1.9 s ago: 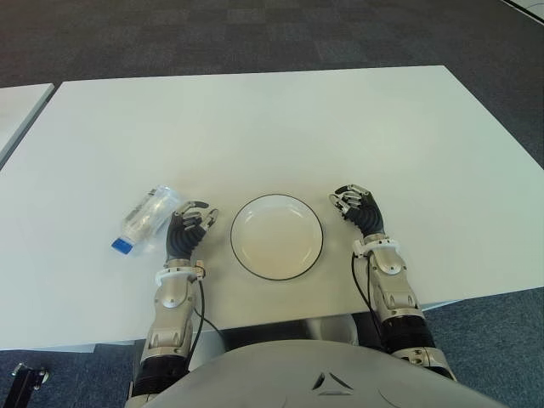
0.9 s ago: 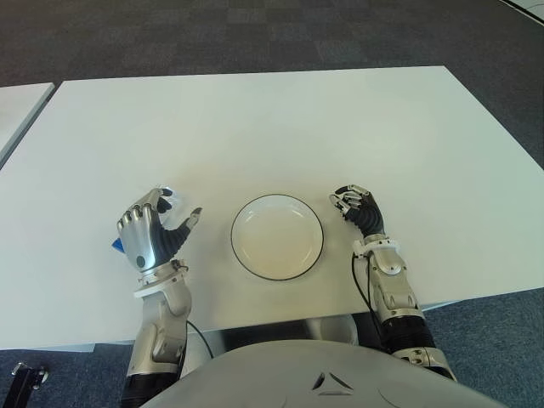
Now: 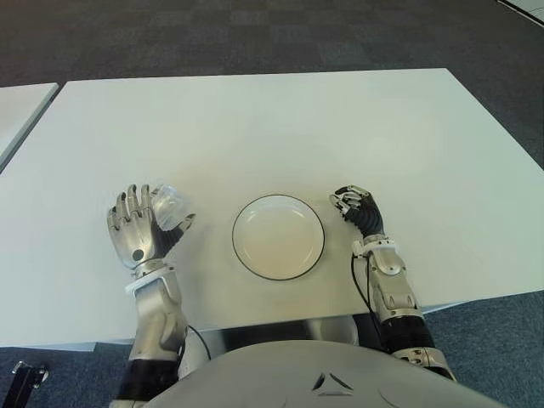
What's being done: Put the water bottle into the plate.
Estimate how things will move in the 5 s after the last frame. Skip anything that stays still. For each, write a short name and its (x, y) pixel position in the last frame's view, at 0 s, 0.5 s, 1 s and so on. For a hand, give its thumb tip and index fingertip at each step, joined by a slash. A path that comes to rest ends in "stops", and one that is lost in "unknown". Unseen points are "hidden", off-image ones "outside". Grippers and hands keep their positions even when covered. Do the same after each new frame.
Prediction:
clear water bottle with blue cap: (150, 217) (149, 214) (142, 202) (140, 191) (140, 188) (139, 189) (141, 190) (144, 190) (146, 192) (147, 192) (152, 193)
left robot hand: (194, 214)/(146, 185) (191, 208)/(145, 185) (186, 196)/(142, 175) (185, 186)/(142, 166) (185, 184)/(143, 163) (181, 187)/(142, 170) (176, 189)/(138, 176) (173, 188)/(138, 179) (176, 190)/(140, 182) (177, 190)/(141, 182) (181, 191)/(147, 182)

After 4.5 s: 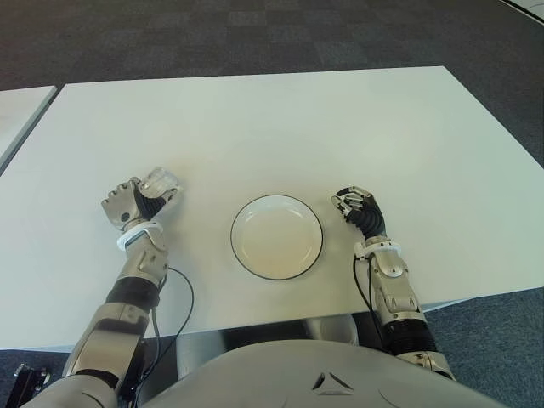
clear water bottle with blue cap: (147, 192) (152, 193) (163, 198) (174, 189) (193, 175) (226, 183) (260, 198) (276, 206) (285, 213) (290, 219) (291, 221)
white plate with dark rim: (277, 237) (277, 237) (277, 237) (277, 237) (277, 237) (277, 237) (277, 237) (280, 237) (286, 238) (289, 239) (290, 241)
left robot hand: (177, 190)/(141, 182) (181, 191)/(147, 182) (193, 198)/(161, 185) (204, 191)/(171, 173) (225, 183)/(195, 157) (257, 197)/(234, 164) (286, 216)/(270, 179) (298, 226)/(288, 188) (304, 232)/(299, 195) (308, 238)/(307, 200) (309, 242)/(317, 198)

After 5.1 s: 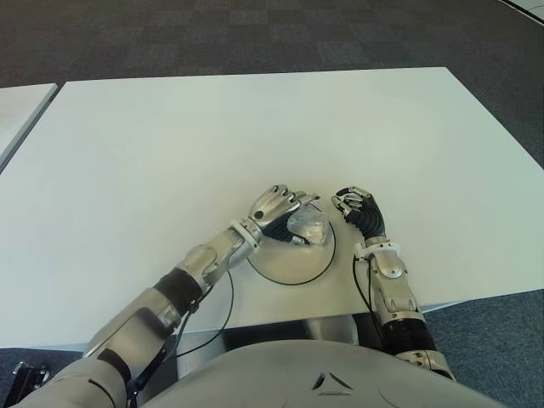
left robot hand: (309, 243)/(320, 197) (310, 246)/(322, 194) (313, 244)/(320, 194) (314, 244)/(318, 193) (306, 236)/(304, 185) (299, 229)/(291, 177) (289, 219)/(274, 166) (276, 209)/(253, 156) (256, 201)/(231, 156) (226, 194)/(209, 171) (197, 189)/(189, 185)

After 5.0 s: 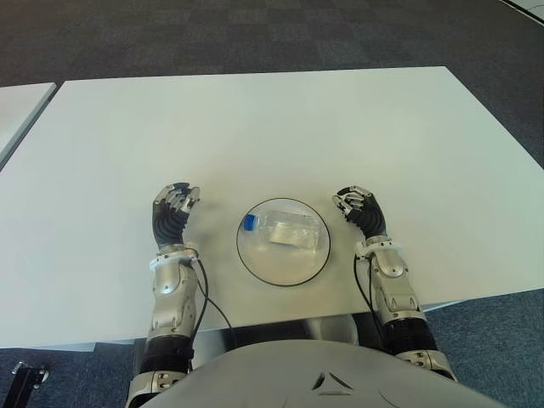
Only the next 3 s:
left robot hand: (197, 189)/(189, 184) (198, 192)/(191, 189) (201, 195)/(194, 191) (204, 198)/(197, 194) (206, 196)/(200, 192) stops

